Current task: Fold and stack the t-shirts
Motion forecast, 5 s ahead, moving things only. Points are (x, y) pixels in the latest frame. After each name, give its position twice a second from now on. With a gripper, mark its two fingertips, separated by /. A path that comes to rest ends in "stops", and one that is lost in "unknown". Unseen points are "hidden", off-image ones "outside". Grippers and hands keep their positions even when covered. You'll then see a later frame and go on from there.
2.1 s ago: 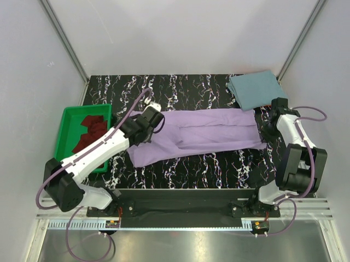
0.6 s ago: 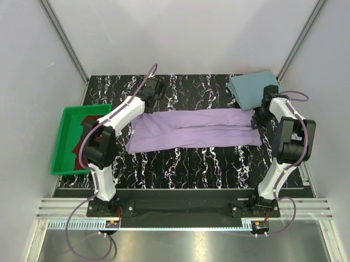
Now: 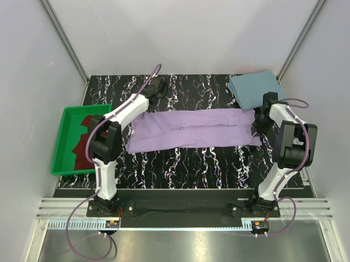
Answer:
robot's left gripper: (143, 108)/(143, 108) (142, 108)/(142, 108) (135, 109)/(143, 112) (128, 138)/(139, 138) (130, 142)/(139, 141) (132, 146)/(132, 146) (125, 145)/(129, 144) (133, 121)/(142, 120) (146, 109)/(155, 108) (134, 115)/(143, 112) (134, 122)/(142, 119)
robot's right gripper: (254, 135)/(254, 136) (259, 145)/(259, 145) (257, 137)/(259, 139) (251, 133)/(252, 135) (253, 137)/(254, 138) (257, 141)/(258, 142) (260, 148)/(261, 148) (232, 115)/(237, 119) (181, 107)/(188, 108) (164, 115)/(169, 114) (159, 118)/(165, 118)

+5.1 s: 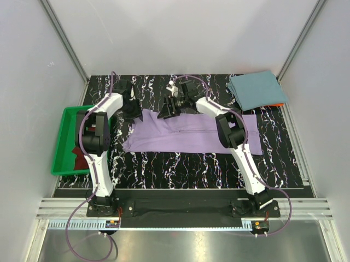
robot's left gripper: (135, 122)/(142, 120) (137, 124)/(139, 123) (138, 124)/(138, 124) (135, 125)/(135, 125) stops
robot's right gripper: (158, 118)/(164, 118) (158, 119)/(162, 119) (163, 108)/(165, 108) (158, 113)/(163, 113) (153, 119)/(157, 120) (153, 121)/(154, 121) (160, 110)/(161, 110) (164, 112)/(167, 112) (165, 118)/(166, 118) stops

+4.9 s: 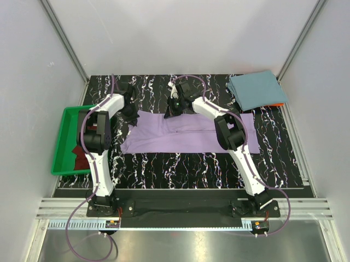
robot's left gripper: (135, 125)/(135, 125) (135, 125)/(135, 125) (131, 123)/(136, 121) (133, 116)/(138, 115) (136, 117)/(136, 117) (134, 117)/(134, 117) (134, 117)/(134, 117) (134, 117)/(134, 117) (134, 117)/(134, 117) (134, 116)/(134, 116) (129, 112)/(135, 111)
robot's right gripper: (165, 118)/(165, 118) (169, 114)/(169, 114) (170, 114)/(170, 114) (171, 117)/(171, 117) (172, 118)/(172, 118) (174, 117)/(175, 117) (170, 118)/(171, 118) (168, 117)/(170, 117) (168, 118)/(170, 119) (171, 117)/(171, 117) (171, 116)/(174, 117)

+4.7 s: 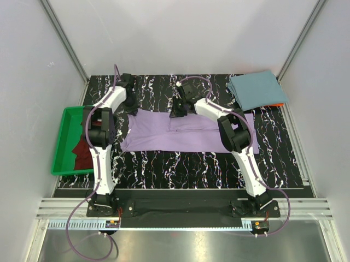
purple t-shirt: (191, 132) (191, 132) (190, 130) (190, 127) (190, 124) (191, 123) stops
robot's left gripper: (134, 115)/(135, 115) (128, 112)/(134, 110) (139, 137)/(144, 136) (139, 114)/(145, 112) (140, 109)/(148, 107) (142, 111)/(149, 109) (148, 109)/(156, 106) (146, 116)/(153, 113) (145, 109)/(152, 105) (141, 105)/(148, 101) (136, 114)/(144, 110)
robot's right gripper: (171, 117)/(171, 117) (172, 112)/(175, 112) (188, 115)/(191, 115) (211, 113)/(214, 114) (237, 123)/(237, 124) (248, 131)/(248, 132) (247, 138)/(250, 140) (228, 127)/(232, 130) (224, 124)/(229, 126) (222, 128)/(227, 129) (223, 134)/(227, 136)

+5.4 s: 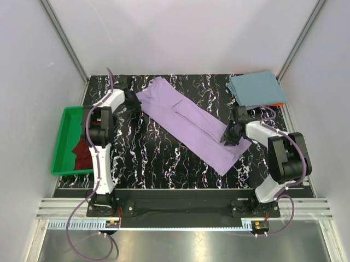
purple t-shirt: (194, 125) (194, 126) (194, 126) (194, 126) (192, 128) (189, 128) (186, 130) (183, 131) (182, 131) (181, 131) (176, 132)
robot's left gripper: (139, 111)/(140, 110) (138, 107)/(143, 104) (147, 120)/(154, 115) (152, 115)/(157, 111) (155, 109)/(155, 109) (144, 116)/(152, 112) (152, 133)/(160, 129) (159, 140)/(167, 136) (163, 144)/(167, 141) (163, 143)/(163, 143) (152, 141)/(152, 141)
robot's right gripper: (221, 142)/(225, 144) (216, 134)/(221, 137) (212, 123)/(218, 125) (218, 136)/(224, 137) (215, 140)/(220, 143) (215, 137)/(222, 139) (216, 152)/(221, 154) (208, 156)/(215, 158) (209, 150)/(216, 152) (211, 154)/(219, 156) (205, 167)/(212, 169)

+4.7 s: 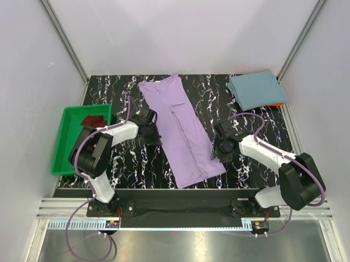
purple t-shirt: (181, 132) (173, 132) stops
robot's left gripper: (161, 143)/(161, 143) (143, 142)/(148, 140) (139, 136)/(149, 132) (135, 110)/(143, 106) (137, 109)/(143, 105) (143, 104)/(144, 103) (153, 99)/(153, 99) (145, 106)/(151, 102) (140, 143)/(149, 140) (146, 172)/(155, 169) (150, 175)/(156, 171)
robot's right gripper: (212, 159)/(220, 161) (201, 169)/(208, 171) (196, 157)/(204, 158) (187, 105)/(191, 106) (184, 98)/(190, 100) (183, 99)/(185, 100) (190, 101)/(190, 101) (192, 99)/(197, 103) (202, 136)/(210, 139) (204, 177)/(213, 180) (201, 175)/(207, 178)

